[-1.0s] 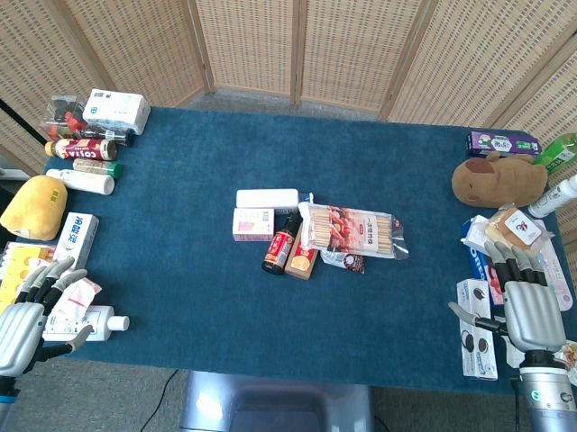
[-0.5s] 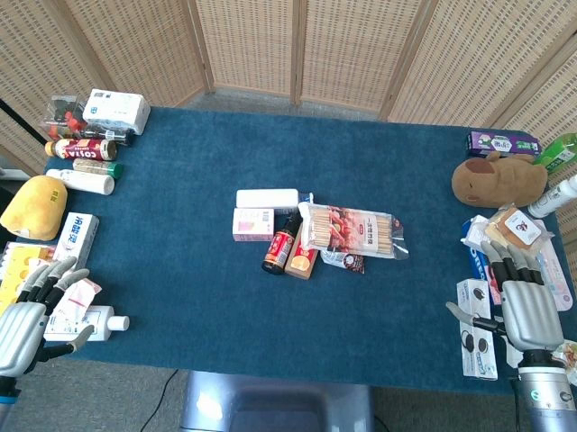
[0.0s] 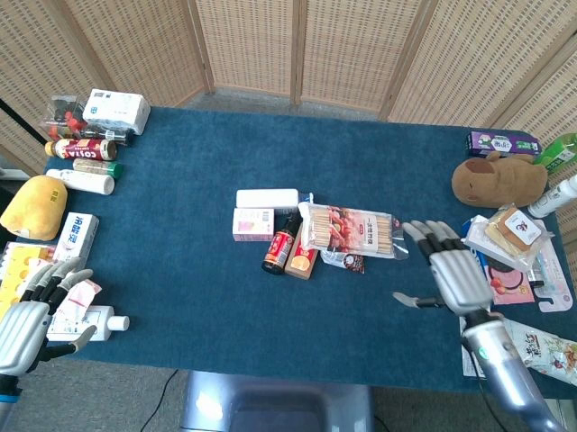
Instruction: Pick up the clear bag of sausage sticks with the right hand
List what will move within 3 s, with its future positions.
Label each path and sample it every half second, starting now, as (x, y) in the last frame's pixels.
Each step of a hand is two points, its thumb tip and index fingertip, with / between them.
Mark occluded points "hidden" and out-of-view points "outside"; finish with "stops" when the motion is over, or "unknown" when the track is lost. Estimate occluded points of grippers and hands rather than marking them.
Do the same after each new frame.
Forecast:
clear bag of sausage sticks: (352, 231) (352, 231) (352, 231) (351, 232) (350, 234) (358, 225) (356, 219)
left hand: (95, 328)/(92, 272) (91, 328)/(87, 272) (88, 331)/(82, 272) (83, 335)/(74, 274) (76, 339)/(64, 277) (83, 340)/(73, 279) (86, 345)/(76, 283)
right hand: (394, 294)/(404, 225) (352, 268)/(352, 208) (348, 257)/(347, 202) (348, 256)/(349, 205) (352, 253)/(350, 214) (361, 246)/(363, 205) (351, 246)/(363, 193)

